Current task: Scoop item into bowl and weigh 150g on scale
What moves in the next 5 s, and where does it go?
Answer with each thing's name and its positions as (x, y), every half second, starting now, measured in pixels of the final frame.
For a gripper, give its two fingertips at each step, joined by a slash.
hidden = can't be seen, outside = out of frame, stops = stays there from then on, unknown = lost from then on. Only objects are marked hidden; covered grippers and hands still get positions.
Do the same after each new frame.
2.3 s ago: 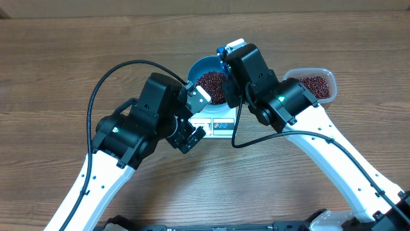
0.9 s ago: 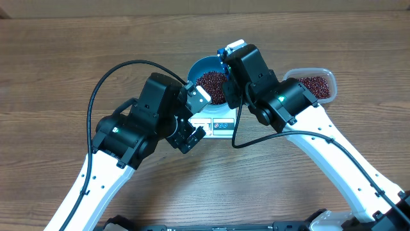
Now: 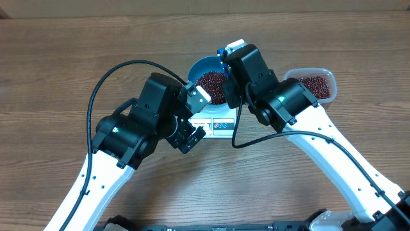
blue plastic scoop: (231, 67) (231, 67) (231, 67) (231, 67) (237, 65) (245, 63) (259, 57) (298, 54) (328, 65) (341, 67) (341, 67)
robot's right gripper: (236, 80)/(236, 80) (236, 81)/(236, 81) (236, 80)/(236, 80) (235, 81)/(235, 81) (239, 79)/(239, 79) (245, 74)/(245, 74) (258, 68)/(258, 68) (297, 63)/(297, 63) (325, 74)/(325, 74) (335, 79)/(335, 79) (333, 80)/(333, 80)

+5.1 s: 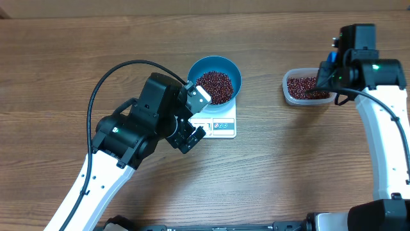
blue plastic scoop: (340, 67) (333, 72) (334, 72) (327, 76) (317, 81) (308, 86) (303, 88) (300, 91) stops
robot's right gripper: (330, 80)/(330, 80) (329, 83)/(329, 83) (330, 83)/(330, 83) (324, 80)/(324, 80) (311, 79)/(311, 79) (305, 85)/(305, 85) (304, 80)/(305, 86) (302, 73)/(310, 95) (298, 67)/(315, 93) (307, 71)/(337, 91) (307, 91)/(342, 104)

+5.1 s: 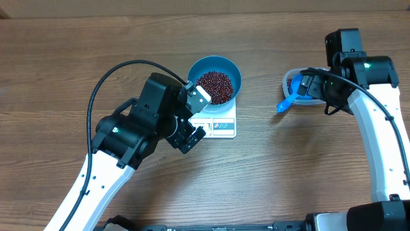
robot's left gripper: (174, 102)/(200, 129) (174, 102)/(200, 129) (174, 102)/(200, 129) (174, 102)/(200, 129) (174, 102)/(200, 129) (174, 102)/(200, 129) (174, 104)/(199, 131) (162, 99)/(191, 126) (119, 101)/(159, 119) (98, 104)/(141, 114) (88, 112)/(130, 114)

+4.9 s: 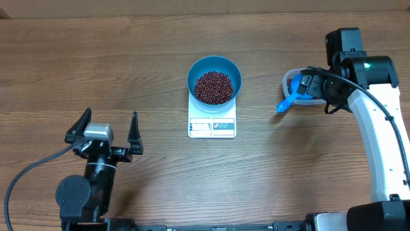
robot's left gripper: (91, 110)/(133, 113) (78, 123)/(121, 120) (74, 128)/(118, 124) (82, 128)/(122, 125) (98, 137)/(133, 133) stops
robot's right gripper: (307, 88)/(342, 101) (307, 88)/(342, 101) (307, 88)/(342, 101) (307, 88)/(342, 101) (307, 88)/(342, 100) (307, 88)/(342, 100) (307, 88)/(342, 100) (307, 88)/(342, 100) (307, 88)/(342, 100) (307, 83)/(342, 95) (311, 48)/(343, 64)

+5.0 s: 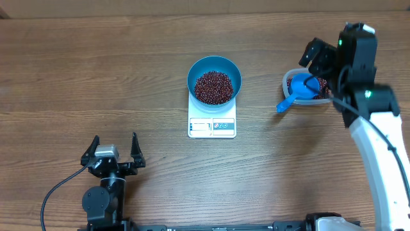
robot's right gripper: (311, 48)/(343, 64) (308, 65)/(337, 77) (301, 97)/(334, 100) (296, 118)/(328, 118) (293, 128)/(324, 129) stops

